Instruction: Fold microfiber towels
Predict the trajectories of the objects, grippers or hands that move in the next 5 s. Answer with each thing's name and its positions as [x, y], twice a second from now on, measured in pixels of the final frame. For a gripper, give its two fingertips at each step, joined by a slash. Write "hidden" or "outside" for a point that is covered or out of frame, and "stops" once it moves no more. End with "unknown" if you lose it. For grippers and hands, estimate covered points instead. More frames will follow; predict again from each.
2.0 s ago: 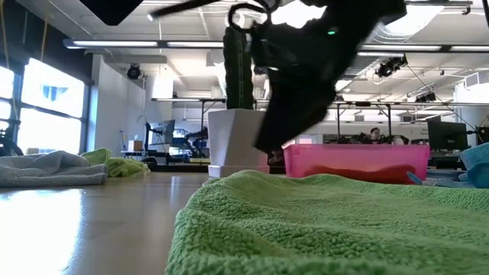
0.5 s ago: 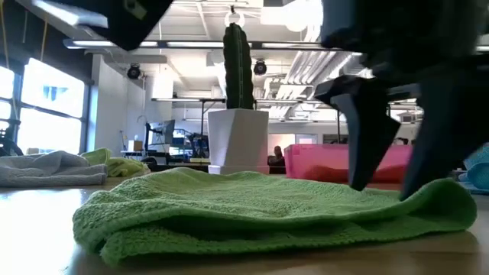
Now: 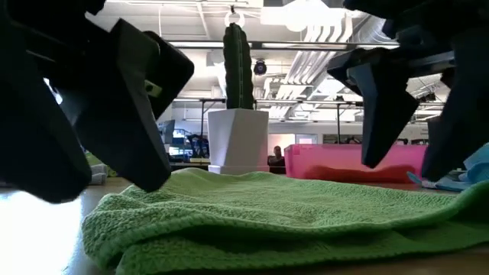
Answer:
green microfiber towel: [294, 218] [294, 218] [294, 218] [298, 220] [305, 216] [265, 190] [191, 151] [143, 161] [134, 168] [134, 174] [137, 174]
robot's left gripper: [156, 169]/[77, 173] [172, 192]/[79, 198] [206, 182]/[115, 205] [196, 253]/outside [200, 253]/outside [154, 208]/[147, 209] [74, 104]/[72, 103] [74, 132]/[73, 132] [95, 142]/[95, 142] [109, 150]/[109, 150] [118, 151]/[118, 151]
robot's right gripper: [430, 178]/[374, 166] outside/[436, 176] outside/[429, 168] outside/[432, 212] outside/[458, 227] [448, 215]/[447, 214] [359, 92]/[359, 93] [248, 119]/[248, 119] [225, 148]/[225, 147] [224, 155]/[222, 150] [221, 154]/[218, 153]

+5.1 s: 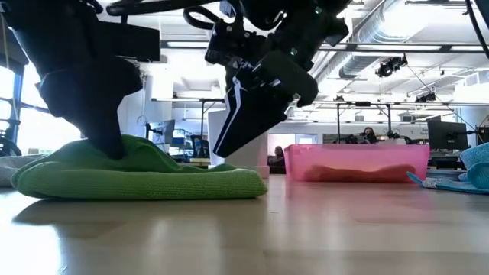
green microfiber towel: [138, 174] [125, 167] [129, 170] [133, 174] [134, 177] [132, 178] [130, 179] [148, 181] [180, 190] [187, 199] [187, 199]
robot's left gripper: [118, 150]/[118, 150] [115, 134]/[116, 135] [125, 141]/[125, 141] [125, 143]/[130, 149] [130, 123]/[135, 136] [127, 97]/[129, 104] [102, 121]/[106, 125] [82, 144]/[87, 151] [118, 143]/[121, 153] [139, 121]/[137, 128] [104, 91]/[88, 80]
robot's right gripper: [220, 154]/[217, 153] [218, 149]/[215, 148] [199, 166]/[199, 162] [202, 180]/[202, 175] [216, 178]/[215, 178] [240, 155]/[227, 149] [223, 167]/[213, 161] [245, 192]/[237, 189] [282, 194]/[275, 195] [316, 129]/[291, 128] [314, 152]/[276, 145]

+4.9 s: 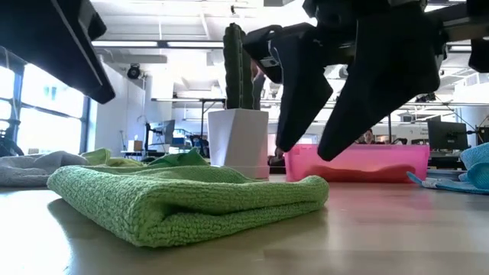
green microfiber towel: [187, 199] [187, 199] [185, 199] [199, 190] [259, 141] [273, 137] [288, 133] [303, 130] [319, 130] [326, 127] [325, 121]
robot's left gripper: [111, 88]/[98, 79] [89, 95]/[61, 78] [82, 96]/[50, 78] outside outside outside outside outside outside outside outside
robot's right gripper: [320, 153]/[284, 146] [281, 202]/[227, 174] [244, 251]/[215, 220] [235, 237]/[233, 235] [271, 102]/[271, 102] [285, 110]/[285, 110] [294, 119]/[294, 119] [300, 107]/[301, 107] [325, 114]/[325, 114] [324, 109]/[324, 109] [335, 105]/[335, 105]

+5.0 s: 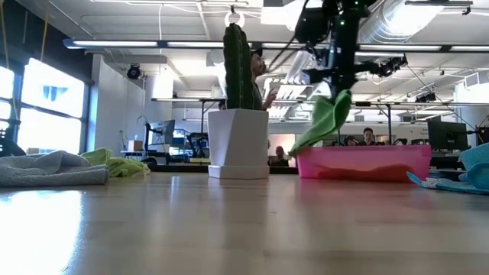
green microfiber towel: [325, 121] [364, 126] [325, 124] [293, 113] [326, 139] [351, 149] [368, 141] [380, 150] [371, 166] stops
pink plastic bin: [364, 163] [367, 163] [367, 163] [367, 163] [367, 163] [378, 163] stops
robot's left gripper: outside outside outside outside outside outside outside outside outside [105, 43]/[90, 23] [119, 55]/[107, 39]
robot's right gripper: [335, 105]/[335, 105] [360, 100]/[360, 100] [316, 98]/[316, 98] [306, 88]/[306, 88] [350, 129]/[350, 129] [382, 154]/[382, 154] [393, 131]/[393, 131] [397, 132]/[405, 130] [363, 118]/[377, 118] [328, 76]/[331, 89] outside

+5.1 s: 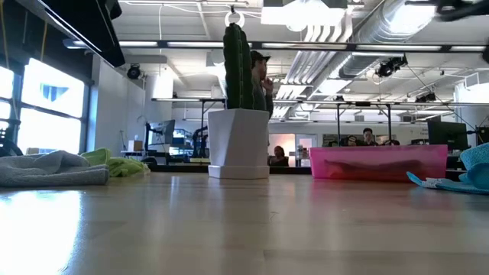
blue microfiber towel: [470, 174] [447, 179] [393, 191] [393, 191] [354, 191] [294, 191] [294, 191] [296, 192] [300, 195] [302, 197] [297, 199]
robot's left gripper: [120, 54]/[108, 38] [121, 52]/[110, 35] [125, 47]/[114, 27] [111, 33]/[93, 7] [95, 21]/outside [96, 19]/outside [99, 15]/outside [98, 13]/outside stops
robot's right gripper: outside outside [304, 82]/[303, 87] outside [478, 220]/[440, 212] [282, 119]/[283, 125] [422, 177]/[391, 180] [435, 207]/[402, 204] [447, 209]/[445, 209] [476, 200]/[446, 201] outside

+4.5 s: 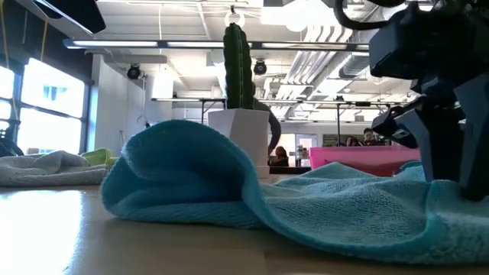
blue microfiber towel: [302, 197] [297, 199] [293, 201] [290, 202] [289, 202] [299, 163] [295, 132] [290, 126] [290, 124] [288, 123] [296, 128]
robot's left gripper: [95, 14]/outside [96, 14]/outside [97, 14]/outside [97, 13]/outside [97, 13]/outside [144, 1]/outside outside outside [300, 40]/[321, 4] [205, 104]/[204, 89] [156, 146]/[148, 145]
robot's right gripper: [476, 200]/[446, 201] outside outside/[477, 169] outside/[484, 182] [487, 216]/[486, 216] [402, 60]/[402, 60] outside outside outside outside outside

